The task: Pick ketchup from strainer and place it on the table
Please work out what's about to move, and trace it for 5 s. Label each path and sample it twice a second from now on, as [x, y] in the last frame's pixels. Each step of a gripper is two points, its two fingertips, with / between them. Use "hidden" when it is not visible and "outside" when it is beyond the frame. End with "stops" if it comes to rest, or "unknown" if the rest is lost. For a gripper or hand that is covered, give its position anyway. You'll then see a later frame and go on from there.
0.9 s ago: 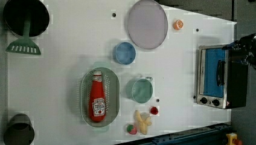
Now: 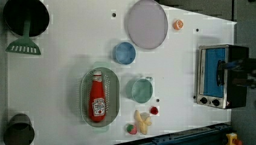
red ketchup bottle: [97, 99] [97, 99] [97, 99] [97, 99] [97, 99] [97, 99] [99, 103] [109, 106] [124, 105] [160, 76] [195, 59]
black robot gripper: [220, 67]/[230, 82] [156, 91]/[170, 99] [108, 105]/[124, 109] [94, 105]/[110, 107] [92, 102]/[107, 103] [90, 100]/[104, 101] [93, 103]/[106, 104] [102, 105]/[116, 107] [114, 105]/[131, 107] [151, 73]/[169, 79] [189, 54]/[205, 64]

